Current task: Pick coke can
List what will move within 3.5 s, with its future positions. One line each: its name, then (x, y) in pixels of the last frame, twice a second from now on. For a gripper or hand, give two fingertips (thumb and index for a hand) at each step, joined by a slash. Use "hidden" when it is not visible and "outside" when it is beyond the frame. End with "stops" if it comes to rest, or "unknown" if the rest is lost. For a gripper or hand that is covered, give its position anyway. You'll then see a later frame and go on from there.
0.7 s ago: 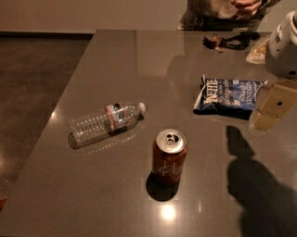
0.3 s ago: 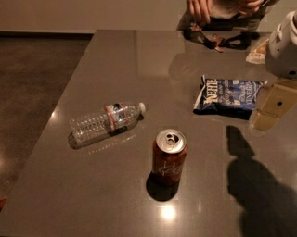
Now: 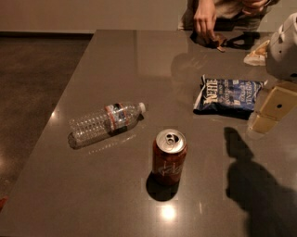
brown crumpled wrapper: (219, 42) (222, 42) (224, 41) (225, 41) (228, 41) (227, 40) (225, 39) (224, 38)
robot gripper: (245, 62)/(252, 136) (231, 72)/(240, 148) (209, 87)/(221, 163) (187, 102)/(202, 179) (172, 112)/(189, 193) (166, 119)/(176, 184) (159, 126)/(164, 175) (155, 131)/(155, 169)
human hand on the left: (215, 29)/(213, 39) (221, 29)/(218, 38) (222, 33)/(217, 43) (221, 33)/(217, 43) (223, 20)/(223, 28) (224, 25)/(221, 35) (224, 30)/(220, 42) (225, 34)/(219, 46)
human hand on the right: (243, 1)/(247, 5) (247, 1)/(252, 5) (248, 1)/(253, 5) (248, 1)/(253, 6) (249, 1)/(254, 6) (247, 2)/(251, 5) (244, 2)/(247, 5) (243, 2)/(245, 5)

